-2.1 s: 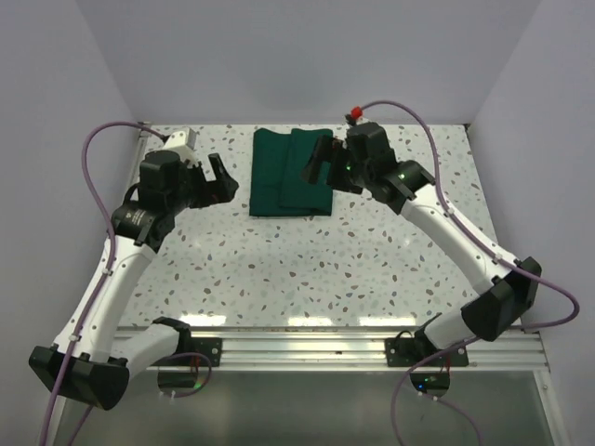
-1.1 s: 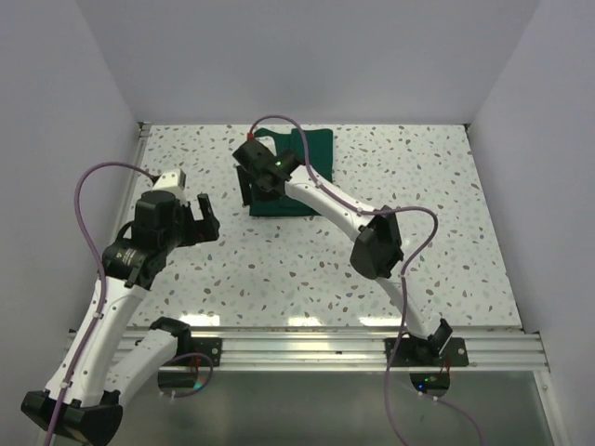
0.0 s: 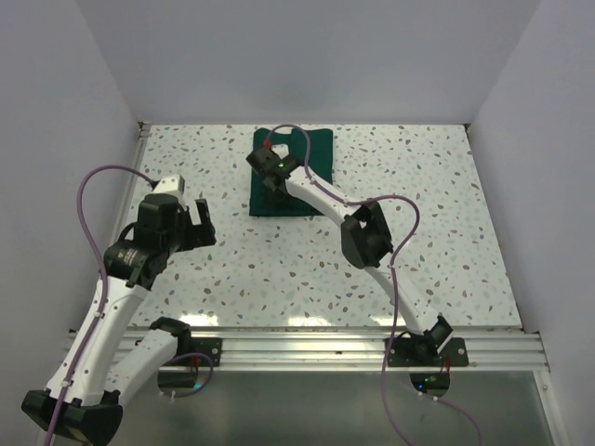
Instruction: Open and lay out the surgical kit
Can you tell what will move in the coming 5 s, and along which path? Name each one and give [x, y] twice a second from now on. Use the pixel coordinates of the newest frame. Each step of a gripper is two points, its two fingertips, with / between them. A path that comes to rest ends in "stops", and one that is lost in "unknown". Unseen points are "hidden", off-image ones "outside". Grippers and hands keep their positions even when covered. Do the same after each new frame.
dark green surgical cloth: [291, 173] [297, 173] [303, 173] [321, 175] [322, 175] [322, 175] [322, 175] [321, 175] [293, 172] [289, 176] [289, 176]
robot's left gripper: [179, 234]/[213, 229] [179, 235]/[214, 230] [190, 217]/[224, 213] [261, 204]/[290, 208] [285, 212]/[308, 217] [293, 199]/[316, 204] [295, 203]/[314, 207] [304, 189]/[304, 189] [185, 181]/[195, 177] [169, 209]/[200, 197] [163, 224]/[195, 210]
robot's right gripper: [280, 200]/[289, 199] [287, 192]/[287, 192] [357, 165]/[357, 165] [390, 196]/[421, 200] [387, 184]/[420, 193] [386, 196]/[419, 205] [385, 197]/[418, 206] [383, 198]/[416, 206] [373, 175]/[405, 183] [359, 154]/[389, 160] [359, 143]/[384, 152]

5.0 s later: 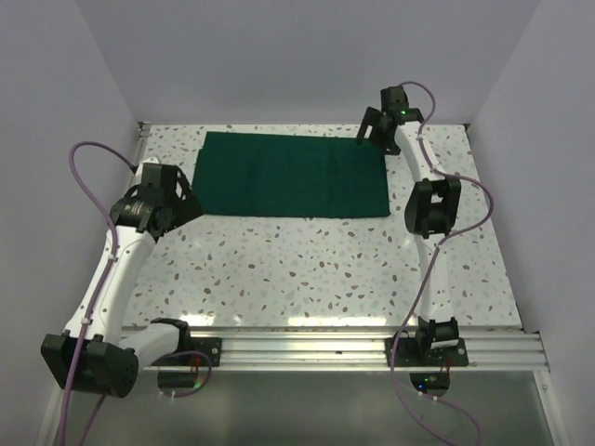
dark green surgical cloth: [289, 176] [289, 176] [289, 176] [289, 176] [289, 176] [288, 183] [283, 209] [280, 225] stops
robot's left gripper: [162, 227]/[194, 212] [159, 250]/[189, 231] [157, 255]/[187, 235] [157, 249]/[188, 232] [157, 228]/[191, 214] [162, 204]/[196, 192] [167, 191]/[200, 179] [168, 192]/[202, 181] [193, 183]/[223, 175] [242, 157]/[267, 154] [256, 158]/[269, 156]
robot's right gripper: [361, 142]/[385, 151] [361, 140]/[381, 150] [368, 144]/[376, 148] [373, 152]/[373, 152] [346, 142]/[346, 142] [329, 242]/[329, 242] [363, 290]/[395, 290] [332, 234]/[364, 234] [305, 192]/[336, 191] [337, 209]/[369, 207] [340, 211]/[372, 210]

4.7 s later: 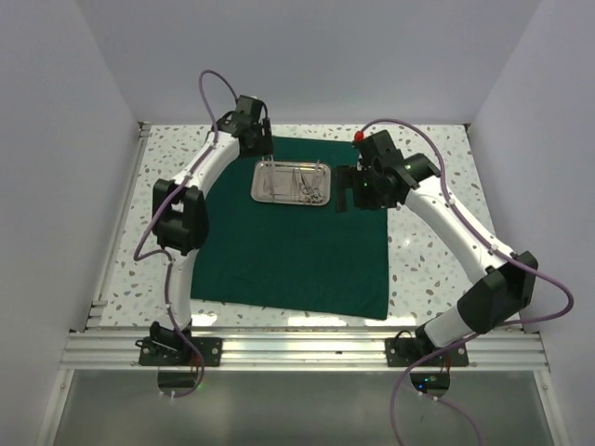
robot's left gripper: [248, 155]/[269, 152] [257, 161]/[269, 160] [258, 169]/[270, 168] [260, 167]/[270, 165] [262, 165]/[268, 164] [257, 166]/[276, 163] [257, 166]/[275, 163] [259, 167]/[271, 165] [258, 164]/[270, 162] [264, 164]/[271, 163] [267, 165]/[268, 165]

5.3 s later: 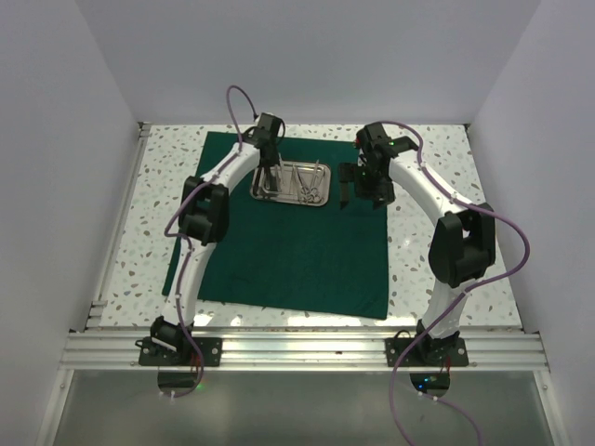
slim steel tweezers: [267, 175] [249, 168] [231, 241] [231, 256] stops
slim steel tweezers: [277, 174] [277, 174] [277, 174] [277, 174] [277, 174] [277, 174] [277, 174] [277, 174] [272, 174] [254, 194] [232, 250]
robot's left gripper: [267, 164]/[267, 164] [254, 150]/[254, 150] [236, 235]/[236, 235] [230, 218]/[253, 217] [261, 163]/[275, 162] [266, 174]/[279, 173] [269, 172]/[281, 172] [268, 166]/[276, 166] [274, 165]/[274, 165] [258, 171]/[258, 171] [236, 246]/[236, 246]
robot's right gripper: [343, 208]/[373, 208] [341, 207]/[371, 208] [343, 214]/[372, 215] [346, 213]/[376, 214] [352, 216]/[383, 216] [355, 218]/[387, 218] [357, 219]/[388, 218] [356, 220]/[387, 219] [356, 218]/[387, 216] [347, 208]/[377, 209] [341, 210]/[370, 211]

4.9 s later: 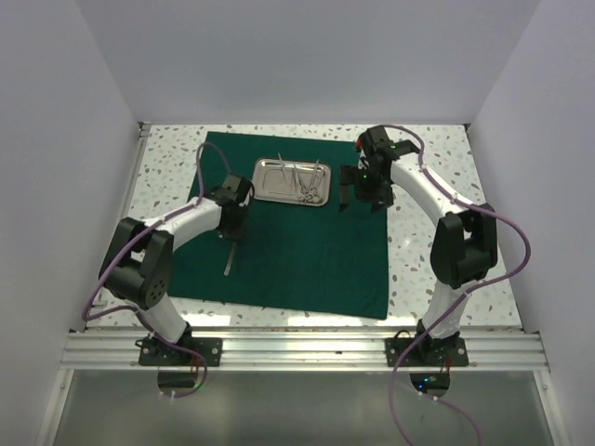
slim steel tweezers: [283, 170] [283, 170] [283, 170] [283, 170] [283, 170] [282, 170] [277, 172] [261, 183] [240, 214] [241, 244] [241, 252]
robot's left gripper: [238, 238]/[238, 238] [231, 212]/[260, 214] [265, 161]/[286, 160] [274, 166]/[293, 165] [273, 167]/[291, 167] [274, 165]/[285, 165] [278, 164]/[278, 164] [266, 154]/[266, 154] [235, 227]/[235, 227] [225, 236]/[245, 236] [263, 158]/[278, 158]
robot's right gripper: [341, 210]/[371, 212] [344, 214]/[374, 215] [355, 225]/[386, 225] [361, 232]/[393, 232] [362, 233]/[393, 233] [362, 233]/[393, 233] [361, 231]/[392, 231] [353, 218]/[384, 218] [342, 209]/[371, 210] [341, 212]/[371, 214] [347, 218]/[377, 219]

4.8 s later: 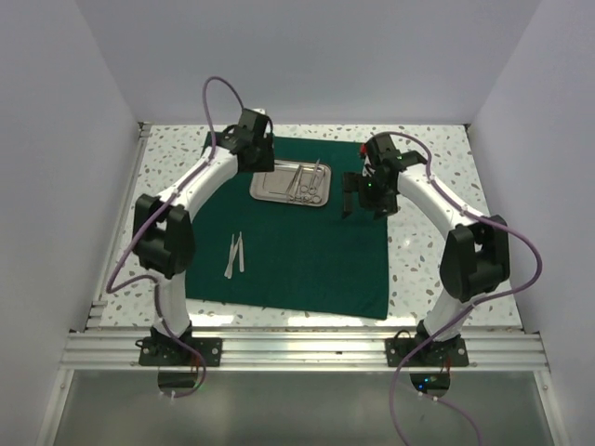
slim steel tweezers: [294, 179] [294, 179] [294, 179] [291, 179] [289, 179] [287, 179] [287, 179] [287, 179] [287, 179] [283, 170] [275, 178]
robot's left gripper: [252, 169]/[270, 168] [273, 166]/[287, 167] [287, 166]/[299, 166] [290, 170]/[298, 170] [292, 171]/[292, 171] [285, 158]/[295, 159] [287, 159]/[295, 160] [289, 169]/[295, 170] [292, 168]/[292, 168] [288, 154]/[288, 154] [282, 161]/[285, 161]
robot's right gripper: [344, 217]/[374, 218] [355, 224]/[385, 224] [357, 226]/[388, 226] [357, 228]/[388, 227] [357, 229]/[387, 228] [354, 226]/[385, 226] [353, 225]/[383, 225] [353, 225]/[383, 225] [352, 226]/[382, 226] stops

